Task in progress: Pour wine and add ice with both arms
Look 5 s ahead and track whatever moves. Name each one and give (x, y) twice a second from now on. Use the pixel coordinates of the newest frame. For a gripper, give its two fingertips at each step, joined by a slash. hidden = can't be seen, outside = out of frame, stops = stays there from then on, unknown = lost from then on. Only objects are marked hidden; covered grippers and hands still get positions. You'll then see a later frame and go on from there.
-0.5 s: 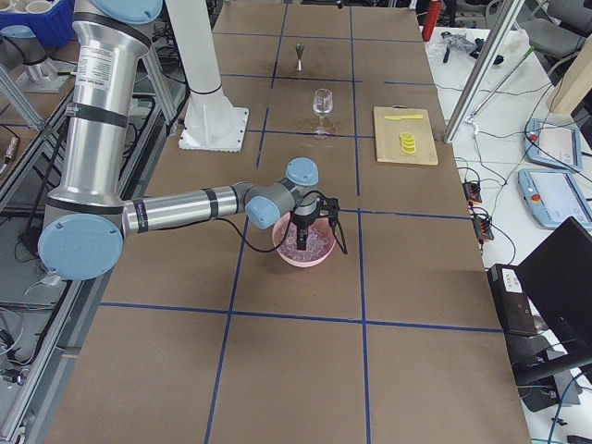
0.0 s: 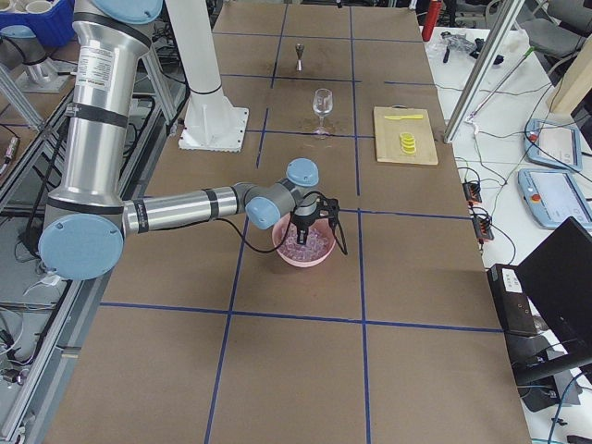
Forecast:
clear ice cube: (302, 243) (316, 206) (329, 170) (331, 140) (330, 112) (328, 87) (325, 89) (323, 90) hidden hidden (322, 108)
robot's right gripper: (304, 238)/(303, 245) (308, 223)/(308, 230) (333, 169)/(332, 175) (339, 116)/(337, 121) (338, 91)/(335, 95) (331, 85)/(329, 90) (326, 87)/(324, 91) (331, 86)/(324, 97) (344, 121)/(336, 140) (357, 187)/(355, 211) (366, 249)/(369, 278)

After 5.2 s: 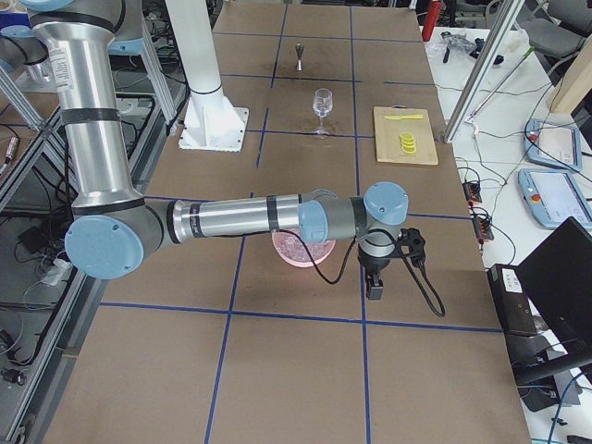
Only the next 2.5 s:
robot's right gripper: (366, 264)/(370, 295) (362, 285)/(367, 318) (363, 284)/(368, 317) (360, 279)/(365, 312) stops

